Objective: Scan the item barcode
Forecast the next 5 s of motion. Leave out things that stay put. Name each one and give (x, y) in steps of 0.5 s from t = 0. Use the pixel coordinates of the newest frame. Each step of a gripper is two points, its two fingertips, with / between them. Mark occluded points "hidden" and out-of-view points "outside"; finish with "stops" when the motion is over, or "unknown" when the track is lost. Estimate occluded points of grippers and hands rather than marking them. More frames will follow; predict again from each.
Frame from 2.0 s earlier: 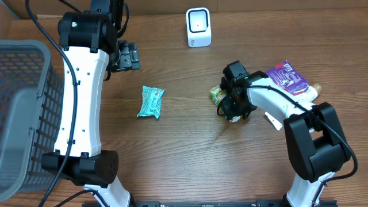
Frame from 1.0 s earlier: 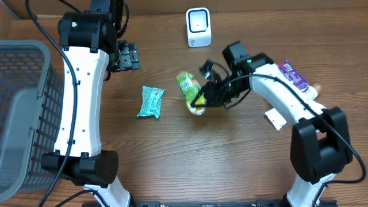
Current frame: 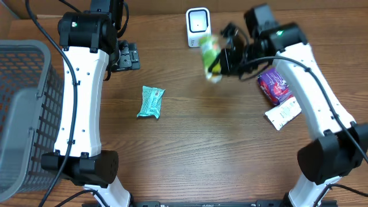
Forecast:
green snack packet: (210, 58) hidden (214, 2) (209, 9) (208, 9) (204, 24) (219, 23) (243, 63) (257, 80) (264, 80) (269, 81)
purple pack: (283, 82) (283, 82) (283, 82) (283, 82) (283, 82) (283, 82) (283, 82) (290, 85) (295, 86) (300, 87) (304, 87)
white tube with gold cap: (293, 106) (293, 106) (293, 106) (293, 106) (293, 106) (293, 106) (293, 106) (294, 107) (297, 110) (302, 113) (306, 116)
right gripper: (209, 70)/(212, 68) (222, 22)/(225, 21) (218, 5)/(222, 6) (213, 11)/(217, 12) (212, 12)/(216, 13) (208, 25)/(212, 27) (220, 30)/(224, 29) (237, 69)/(246, 73) (233, 80)/(244, 80) (214, 71)/(226, 63) (183, 75)/(195, 60)

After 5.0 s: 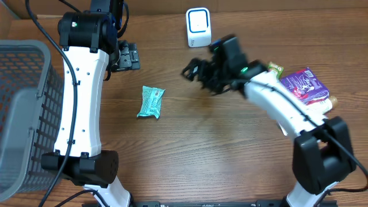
teal packet: (151, 102) (151, 102) (151, 102) (152, 102) (164, 105) (176, 109) (186, 111) (190, 111) (191, 108) (191, 108) (188, 109)
right gripper: (183, 75)/(195, 60) (154, 102)/(163, 90) (149, 113)/(157, 102) (155, 116)/(159, 108) (162, 114)/(167, 107) (170, 111)/(174, 106) (173, 114)/(177, 109) (182, 119)/(188, 112) (199, 102)/(204, 95) (200, 98)/(206, 92) (192, 102)/(196, 99)

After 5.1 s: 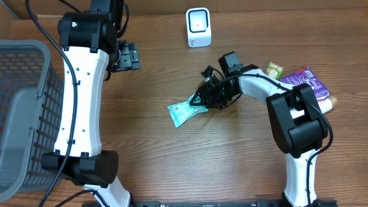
teal packet: (187, 110) (188, 103) (192, 81) (214, 71) (223, 65) (213, 23) (206, 9) (202, 13) (199, 16) (200, 15) (201, 22)
right gripper: (190, 103)/(194, 101) (195, 97)/(198, 94) (204, 76)/(206, 74) (227, 68)/(228, 66) (235, 63)/(236, 61) (214, 21)/(218, 20) (204, 6)/(208, 6) (201, 9)/(205, 9) (199, 11)/(203, 11) (200, 11)/(204, 11) (200, 16)/(203, 16)

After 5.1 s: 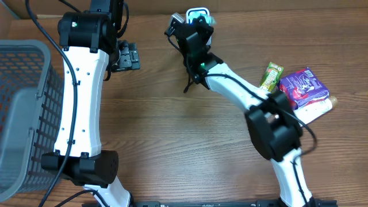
teal packet: (201, 24) (230, 41) (272, 88) (273, 102) (272, 105) (270, 108) stops
right gripper: (200, 18)/(203, 18) (232, 38)/(236, 37) (272, 81)/(277, 79) (274, 93)/(287, 91) (290, 111)/(314, 108) (305, 129)/(340, 126) (324, 137)/(365, 139) (300, 91)/(339, 92) (275, 113)/(308, 109) (273, 115)/(304, 112) (272, 117)/(302, 114)

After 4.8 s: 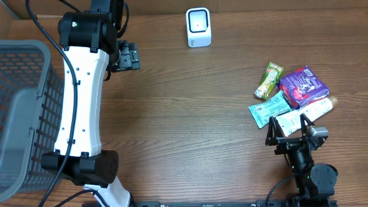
left gripper: (94, 63)/(137, 62) (94, 63)/(137, 62) (92, 56)/(135, 53) (92, 57)/(139, 58) (99, 85)/(143, 88) (105, 110)/(143, 113) (105, 115)/(143, 117) (105, 120)/(142, 121) stops

